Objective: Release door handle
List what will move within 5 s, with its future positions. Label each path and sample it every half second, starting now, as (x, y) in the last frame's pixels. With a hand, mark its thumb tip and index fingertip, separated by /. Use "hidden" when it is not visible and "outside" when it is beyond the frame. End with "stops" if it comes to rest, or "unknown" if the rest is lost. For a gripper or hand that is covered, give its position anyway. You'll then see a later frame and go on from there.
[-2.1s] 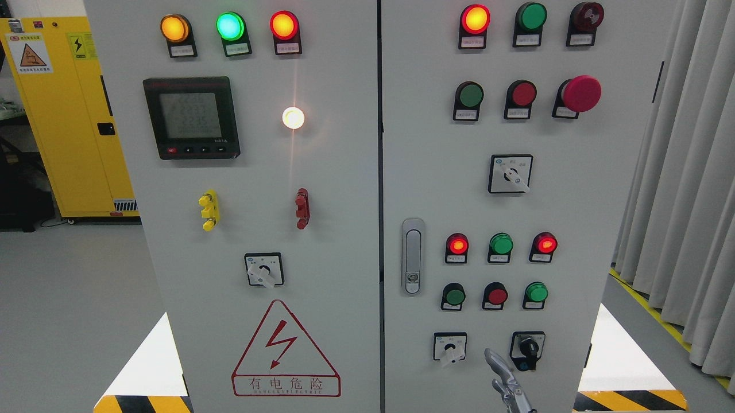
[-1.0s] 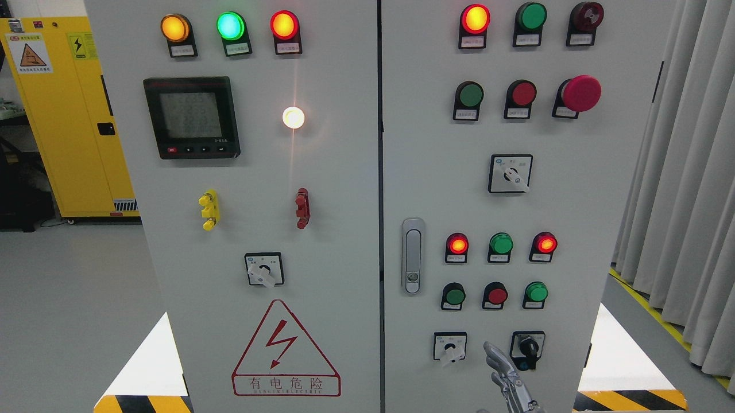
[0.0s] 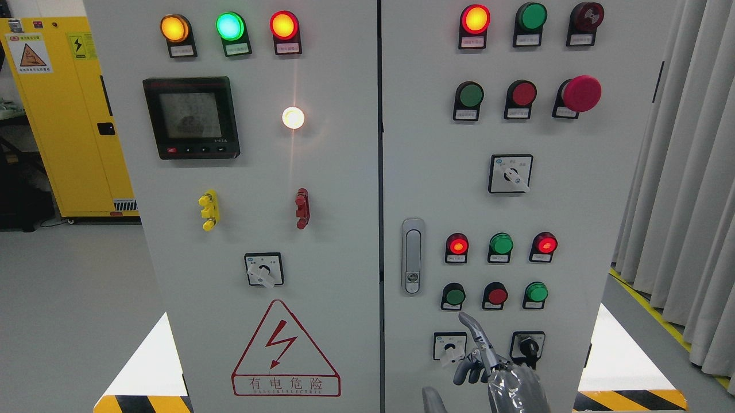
robot hand: (427, 389)/(462, 314) (411, 372)/(442, 300) (394, 356)/(422, 286) (390, 349)/(416, 281) (390, 344)/(414, 278) (389, 341)/(412, 275) (389, 341)/(412, 275) (389, 342)/(412, 275) (388, 344)/(412, 276) (388, 346)/(412, 278) (387, 349)/(412, 282)

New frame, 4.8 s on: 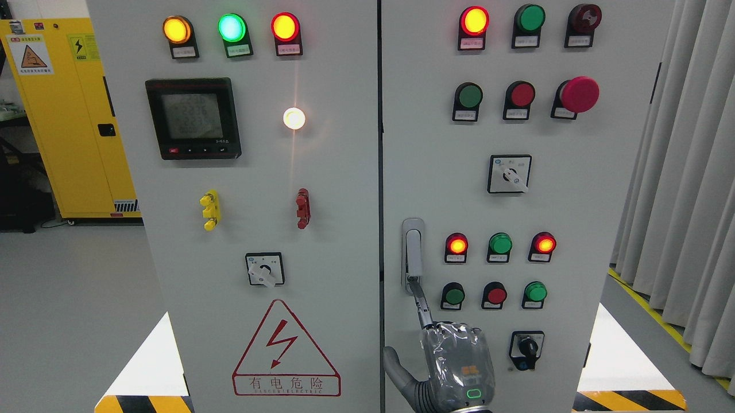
robot hand: (387, 348)/(412, 280) (387, 352)/(411, 285) (388, 350)/(412, 283) (388, 345)/(412, 279) (389, 341)/(415, 303) (391, 336)/(418, 326) (389, 326)/(424, 337) (389, 308)/(430, 325) (396, 292)/(433, 309) (400, 280)/(435, 298) (403, 271)/(437, 291)

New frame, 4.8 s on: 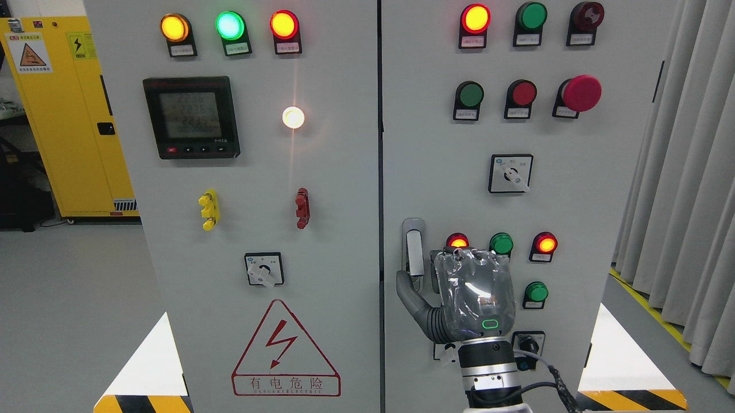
robot hand: (402, 273)/(436, 291) (404, 268)/(437, 290) (407, 263)/(438, 289) (409, 260)/(439, 288) (409, 261)/(441, 288) (410, 263)/(444, 288) (410, 264)/(445, 288) (412, 265)/(447, 288) (413, 266)/(450, 288) (416, 265)/(453, 288) (420, 264)/(455, 288)

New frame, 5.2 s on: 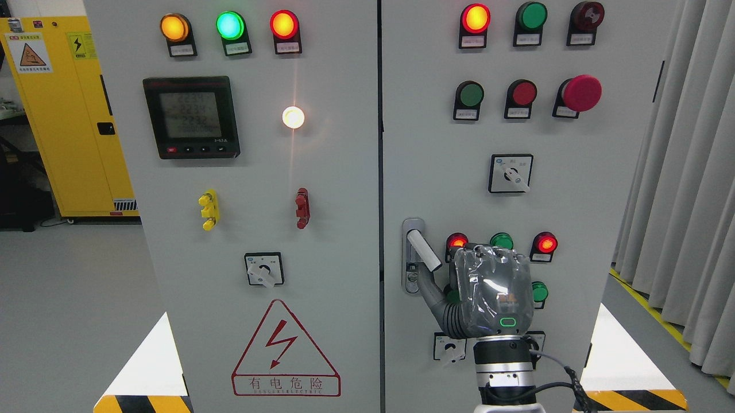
robot hand: (421, 264)/(456, 288) (424, 263)/(458, 287) (426, 262)/(460, 285) (428, 260)/(462, 283) (431, 259)/(463, 282) (432, 257)/(464, 280) (433, 254)/(465, 279) (434, 253)/(466, 277) (436, 253)/(467, 277) (437, 263)/(468, 288) (441, 288)/(470, 305)

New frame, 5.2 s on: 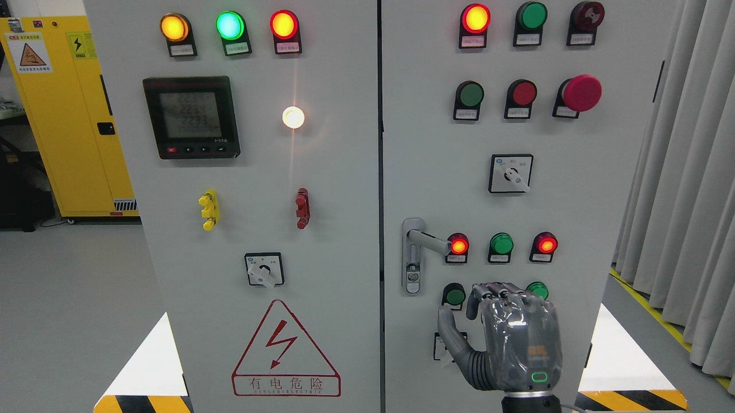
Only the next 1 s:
robot hand: (444, 306)/(471, 317) (459, 329)/(474, 295) (479, 321)/(501, 258)

